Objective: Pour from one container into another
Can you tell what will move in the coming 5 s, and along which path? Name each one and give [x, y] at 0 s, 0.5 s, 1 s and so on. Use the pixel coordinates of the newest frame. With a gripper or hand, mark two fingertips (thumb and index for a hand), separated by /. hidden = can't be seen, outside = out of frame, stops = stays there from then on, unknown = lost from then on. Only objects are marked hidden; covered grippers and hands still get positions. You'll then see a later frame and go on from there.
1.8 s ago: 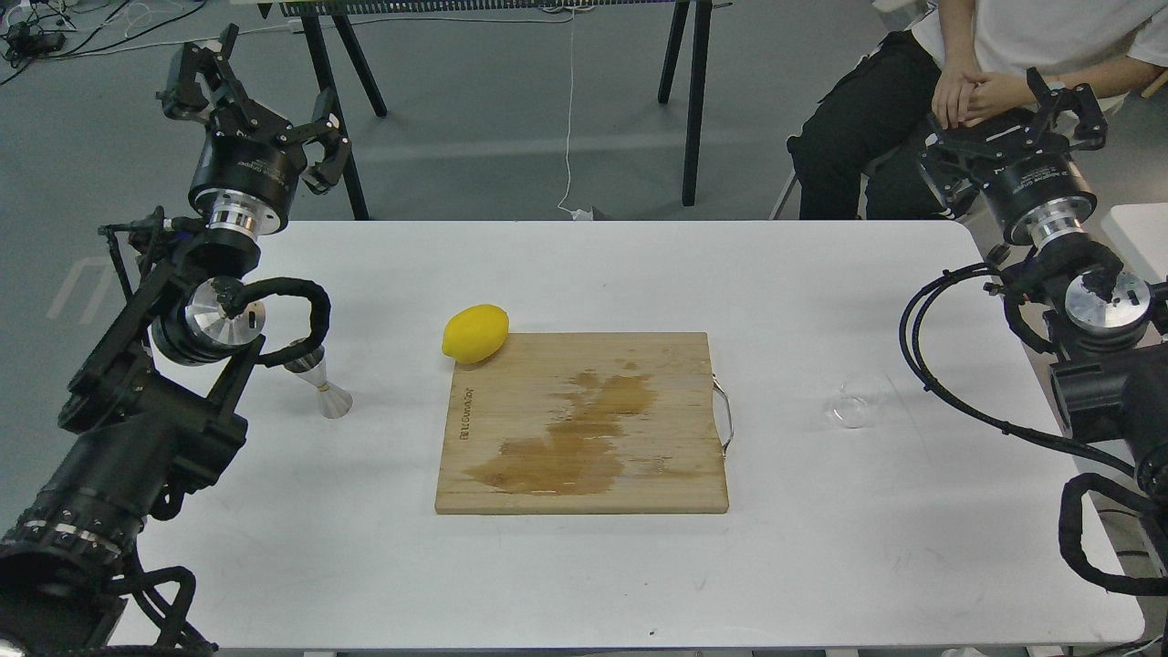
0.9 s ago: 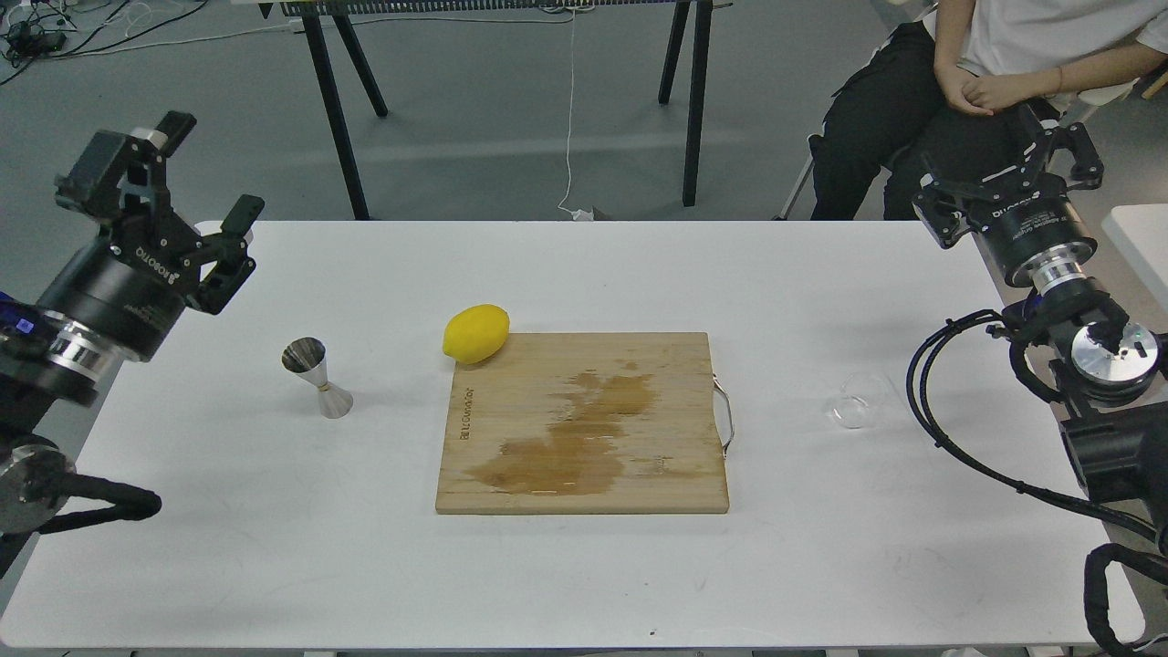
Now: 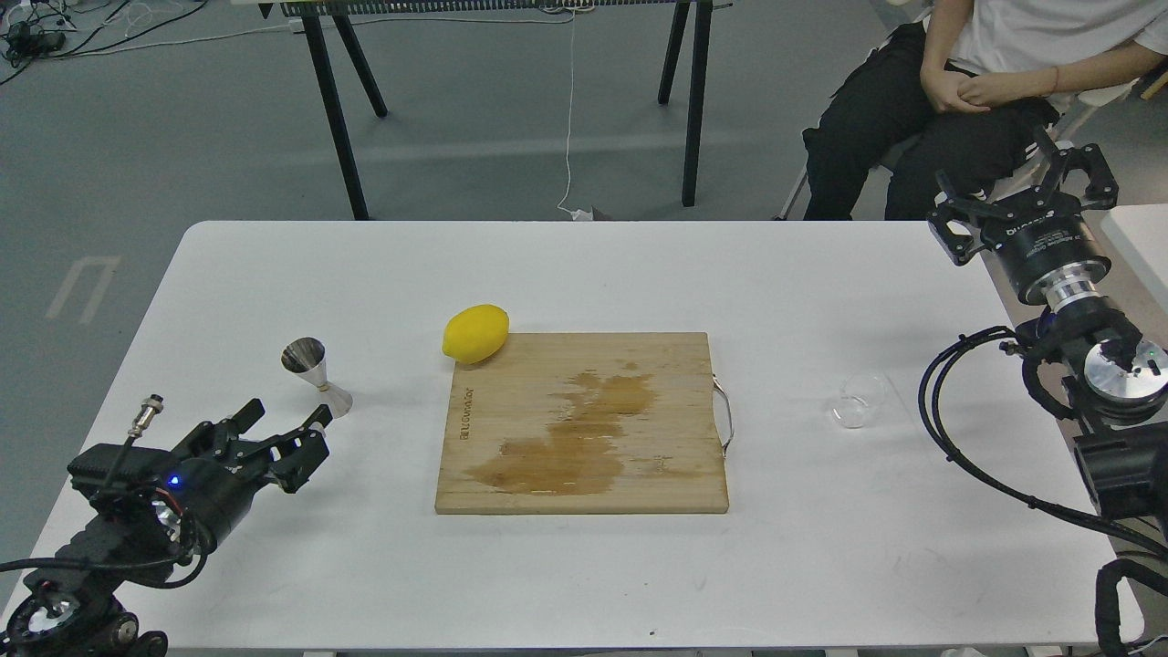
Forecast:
steel double-cone jigger: [318, 378] [318, 378] [318, 376] [325, 340] [401, 258] [569, 304] [600, 359] [602, 370] [604, 374] stops
robot's left gripper: [325, 422]/[262, 414] [333, 406]/[277, 397] [331, 382]/[309, 380] [322, 373]/[316, 372] [426, 234]/[419, 232] [575, 326]/[570, 321] [598, 374]/[589, 366] [608, 392]/[590, 376] [614, 391]/[583, 363] [618, 389]/[573, 348] [620, 385]/[568, 338]
robot's right gripper: [1030, 139]/[939, 178] [1037, 136]/[946, 175] [1040, 136]/[949, 176] [1043, 134]/[951, 174] [1052, 131]/[959, 172] [1072, 130]/[977, 172] stops

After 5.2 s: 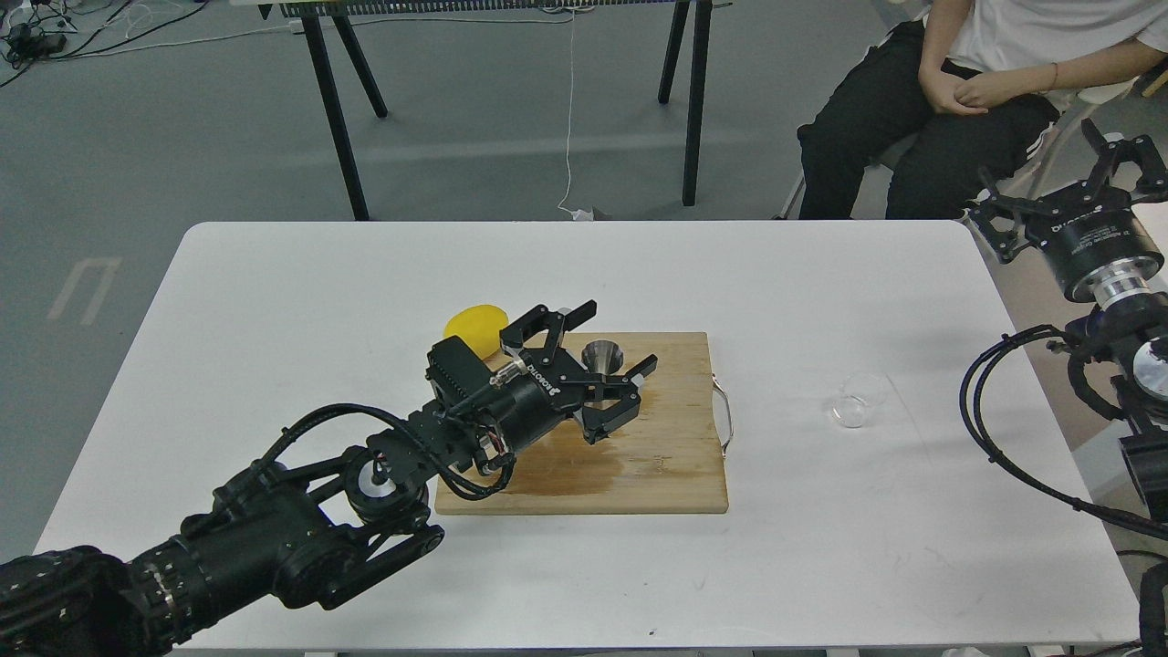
small clear glass cup: [860, 401] [860, 401] [860, 401] [860, 401] [860, 401] [860, 401] [860, 401] [861, 400] [851, 378] [804, 337] [668, 290]
robot's left gripper: [644, 368]/[588, 316] [562, 137]/[497, 131] outside/[356, 57] [201, 69]/[292, 123] [168, 82]/[260, 136] [130, 82]/[225, 137] [132, 85]/[226, 141] [131, 85]/[225, 142] [125, 82]/[221, 138] [113, 79]/[209, 136] [96, 75]/[194, 133]
robot's right gripper: [1077, 132]/[982, 174] outside/[1065, 143] [1107, 138]/[1010, 180] [1040, 272]/[951, 305] [955, 415]/[877, 426] [915, 415]/[844, 423] [892, 411]/[828, 418] [874, 399]/[831, 404] [859, 390]/[828, 395] [798, 326]/[768, 340] [672, 280]/[649, 308]

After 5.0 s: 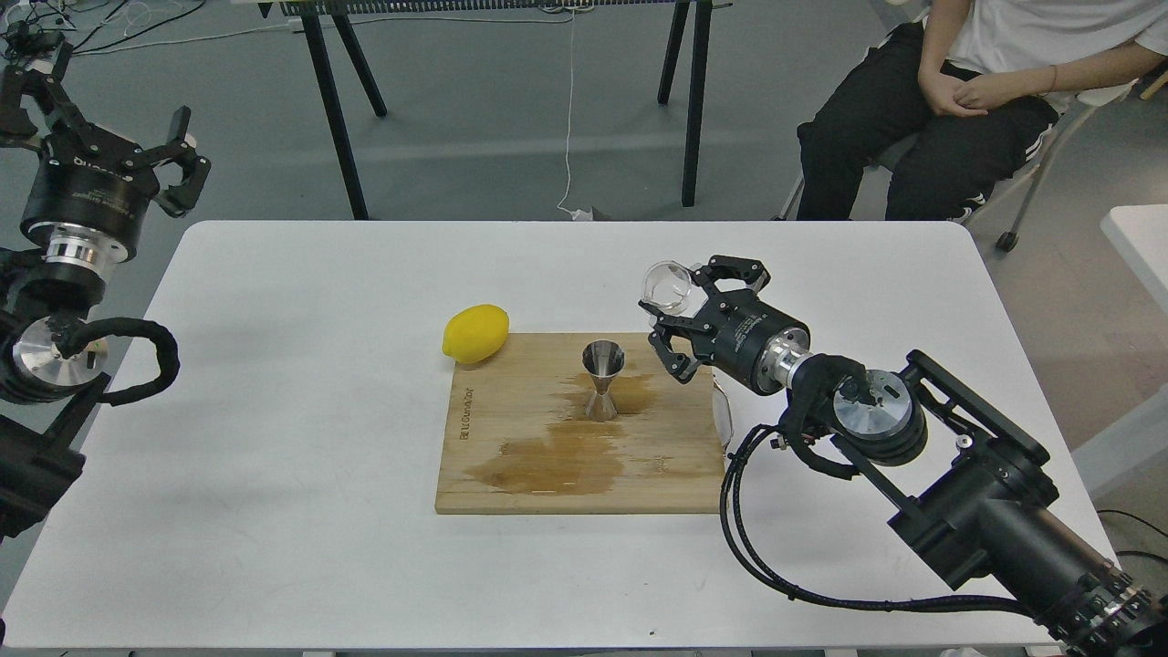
small clear glass cup: [670, 290] [656, 297] [649, 306] [643, 317] [637, 316] [642, 311] [635, 318] [627, 317] [623, 319] stops
robot's right gripper: [674, 280]/[651, 307] [642, 294]/[626, 326] [646, 291]/[633, 324] [640, 304]/[631, 338] [624, 299]/[618, 334] [638, 292]/[636, 326] [630, 299]/[631, 333] [618, 296]/[623, 328] [614, 299]/[622, 329] [609, 297]/[620, 324] [598, 300]/[613, 324]

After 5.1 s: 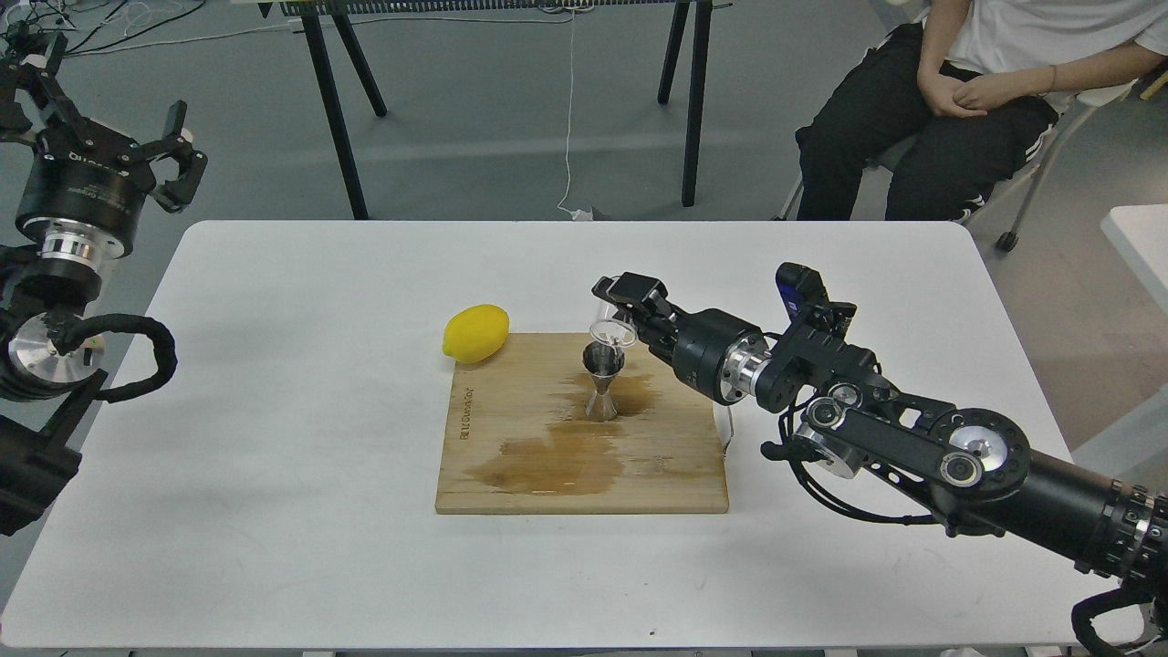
small clear glass cup: [615, 323] [622, 310] [617, 305] [665, 306] [732, 293] [793, 296] [826, 364] [836, 374] [841, 379] [846, 383] [852, 383]
human hand on the left: [960, 82]/[975, 113] [960, 82]/[975, 113] [960, 82]/[975, 113] [965, 89]/[972, 114] [972, 98]/[968, 116] [978, 106]/[965, 117] [975, 108]/[962, 119] stops
human hand on the right: [960, 78]/[953, 99] [960, 78]/[953, 99] [960, 78]/[953, 99] outside outside outside outside [987, 22]/[984, 38] [968, 69]/[963, 83] [960, 77]/[956, 92] [958, 78]/[955, 93]
robot's right gripper: [599, 300]/[614, 323] [610, 292]/[624, 314] [605, 285]/[619, 307] [592, 300]/[607, 319] [668, 244]/[671, 274] [794, 274]/[771, 305] [831, 350]/[802, 366] [839, 368]/[802, 383] [840, 371]/[805, 386] [856, 377]/[811, 395] [856, 376]/[819, 390]

